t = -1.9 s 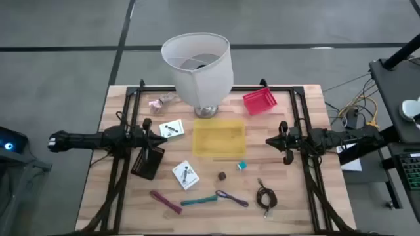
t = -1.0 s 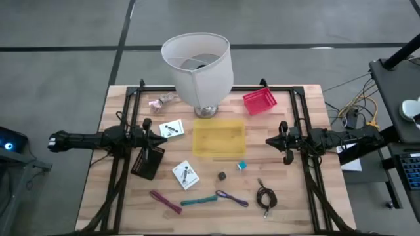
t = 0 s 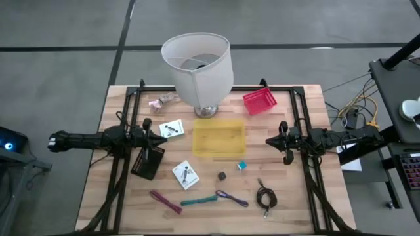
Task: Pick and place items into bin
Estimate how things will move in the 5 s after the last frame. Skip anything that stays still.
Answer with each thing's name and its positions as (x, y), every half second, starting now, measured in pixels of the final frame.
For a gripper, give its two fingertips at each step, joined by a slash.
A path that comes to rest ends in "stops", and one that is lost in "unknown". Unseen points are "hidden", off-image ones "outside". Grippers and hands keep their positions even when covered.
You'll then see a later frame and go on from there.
robot's left gripper: (166, 140)/(166, 140) (166, 140)/(166, 140) (166, 140)/(166, 140) (166, 140)/(166, 140) (163, 133)/(163, 133) (158, 122)/(156, 127) (153, 117)/(151, 122) stops
robot's right gripper: (265, 141)/(265, 141) (265, 141)/(265, 141) (265, 141)/(265, 141) (265, 139)/(265, 139) (269, 129)/(269, 129) (268, 130)/(267, 123) (249, 148)/(248, 139) (242, 164)/(239, 155) (243, 173)/(238, 164) (243, 172)/(239, 163) (247, 171)/(243, 162)

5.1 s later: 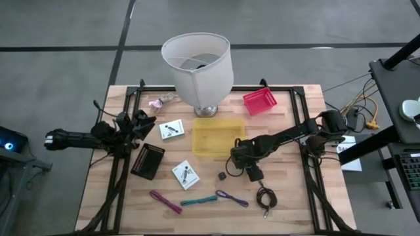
teal charger cube: hidden hidden (236, 161) (246, 111) hidden hidden hidden hidden hidden (253, 107) (253, 107)
robot's right gripper: (247, 170)/(244, 162) (247, 169)/(245, 164) (236, 164)/(235, 159) (244, 115)/(246, 110) (253, 102)/(257, 100) (251, 104)/(255, 102) (249, 104)/(256, 101) (242, 119)/(244, 114) (241, 159)/(238, 150) (232, 176)/(227, 165) (222, 182)/(217, 172)

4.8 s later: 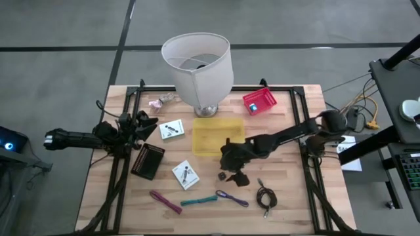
black charger cube: (222, 176) (222, 176) (222, 176) (227, 156) (238, 129) hidden hidden hidden (259, 100) stops
robot's right gripper: (225, 181)/(221, 170) (223, 182)/(219, 173) (224, 180)/(221, 174) (225, 177)/(223, 172) (238, 131)/(239, 125) (259, 99)/(263, 97) (257, 98)/(262, 96) (248, 102)/(254, 99) (252, 147)/(253, 140) (266, 182)/(267, 173) (266, 192)/(268, 182)

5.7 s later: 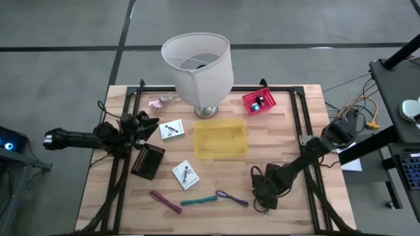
black coiled cable: (266, 198) (249, 176) (233, 151) (225, 141) stops
purple cable bundle: (232, 198) (232, 198) (232, 198) (232, 198) (232, 198) (232, 198) (231, 198) (228, 186) (220, 138) (216, 144) (215, 144)
teal cable bundle: (199, 201) (199, 201) (199, 201) (199, 201) (199, 201) (199, 201) (198, 204) (195, 216) stops
robot's right gripper: (266, 194)/(268, 185) (255, 180)/(255, 179) (232, 132)/(232, 132) (226, 135)/(230, 130) (244, 199)/(240, 190) (243, 206)/(240, 197) (245, 206)/(243, 200) (237, 183)/(237, 183) (231, 144)/(232, 143) (223, 151)/(225, 143) (224, 149)/(224, 143)

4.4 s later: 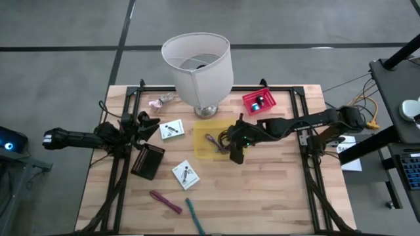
maroon cable bundle: (165, 202) (165, 202) (165, 202) (165, 202) (165, 202) (165, 202) (165, 202) (165, 202) (168, 201) (173, 196) (191, 169)
robot's left gripper: (160, 120)/(158, 125) (159, 127)/(156, 133) (165, 126)/(161, 133) (179, 144)/(175, 150) (168, 179)/(166, 184) (158, 194)/(156, 200) (160, 193)/(159, 200) (158, 195)/(157, 201) (156, 199)/(156, 200) (160, 196)/(160, 196) (188, 156)/(188, 156)
robot's right gripper: (225, 149)/(226, 142) (222, 155)/(222, 148) (237, 139)/(237, 135) (240, 137)/(241, 134) (241, 139)/(241, 136) (241, 135)/(242, 132) (241, 135)/(242, 132) stops

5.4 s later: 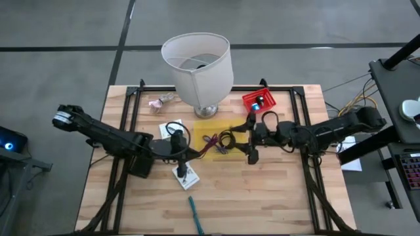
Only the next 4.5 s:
maroon cable bundle: (206, 147) (209, 147) (213, 145) (218, 140) (222, 135) (221, 135) (216, 138) (215, 142) stops
robot's left gripper: (199, 153)/(199, 153) (203, 154)/(203, 154) (204, 152)/(204, 153) (203, 154)/(204, 156) (203, 154)/(203, 159) (203, 153)/(203, 158) (202, 162)/(201, 168) (195, 187)/(192, 192) (195, 201)/(192, 205) (194, 200)/(189, 205)
robot's right gripper: (229, 142)/(229, 130) (216, 145)/(216, 134) (214, 143)/(214, 142) (216, 138)/(216, 137) (222, 129)/(222, 128) (223, 128)/(224, 122) (229, 131)/(232, 124) (232, 133)/(234, 126) stops

